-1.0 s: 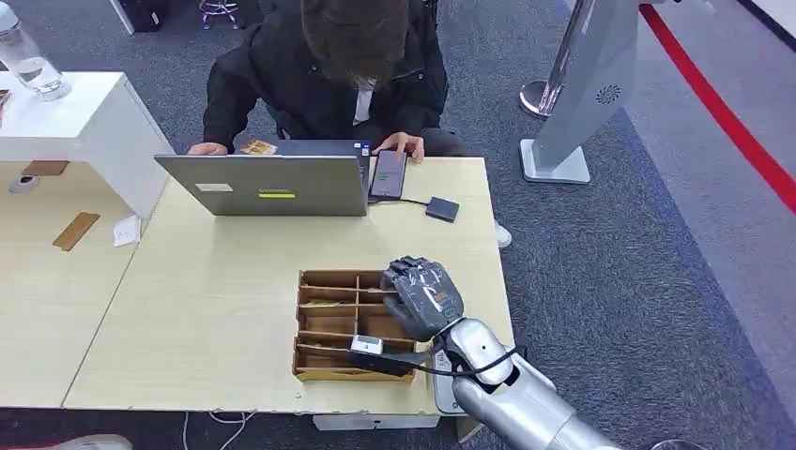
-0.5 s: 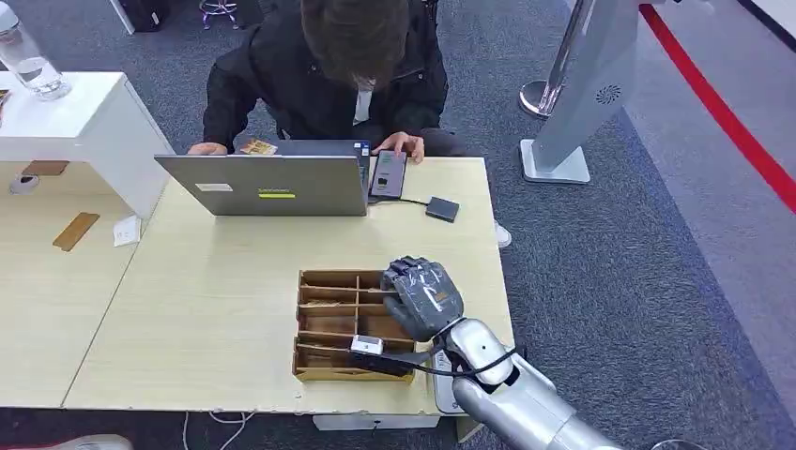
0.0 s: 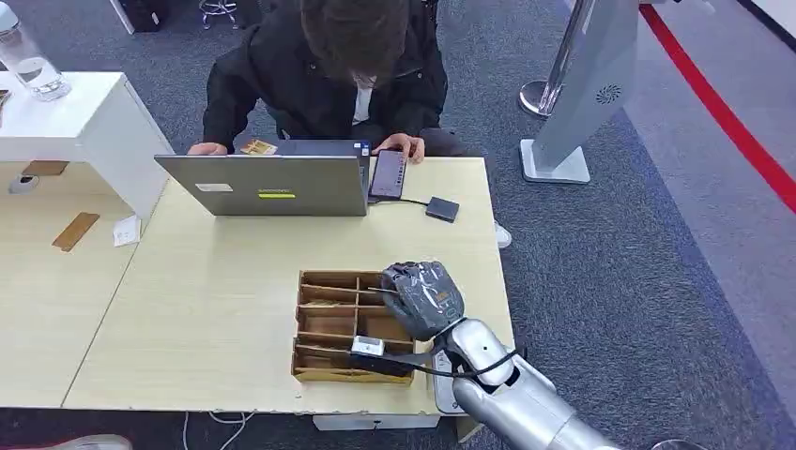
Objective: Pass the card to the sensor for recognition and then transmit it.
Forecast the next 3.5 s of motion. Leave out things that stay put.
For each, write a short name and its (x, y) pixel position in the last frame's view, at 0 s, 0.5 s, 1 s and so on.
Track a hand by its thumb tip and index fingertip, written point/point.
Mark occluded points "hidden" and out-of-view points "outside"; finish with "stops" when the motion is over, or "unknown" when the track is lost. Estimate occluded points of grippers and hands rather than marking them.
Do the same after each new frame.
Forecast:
small printed card: (387, 291) (395, 288) (397, 283) (399, 273) (403, 257) (397, 236) (385, 214) (363, 198)
dark smartphone: (388, 174) (388, 174) (384, 162) (333, 142) (219, 143) (187, 168) (177, 193) (178, 194)
robot hand: (384, 293)/(384, 280) (394, 290)/(396, 277) (396, 288)/(398, 274) (398, 282)/(400, 268) (402, 268)/(405, 255) (397, 248)/(399, 235) (386, 228)/(388, 214) (364, 210)/(365, 194)
human hand on the left: (224, 154)/(209, 162) (224, 153)/(208, 161) (219, 150)/(199, 158) (210, 143)/(189, 149) (203, 132)/(185, 135) (203, 144)/(183, 149) (206, 159)/(182, 166) (213, 157)/(186, 163)
human hand on the right: (374, 153)/(405, 159) (375, 159)/(406, 168) (368, 157)/(404, 165) (347, 125)/(377, 139) (308, 93)/(326, 118) (334, 141)/(351, 160) (370, 194)/(387, 205) (378, 188)/(388, 205)

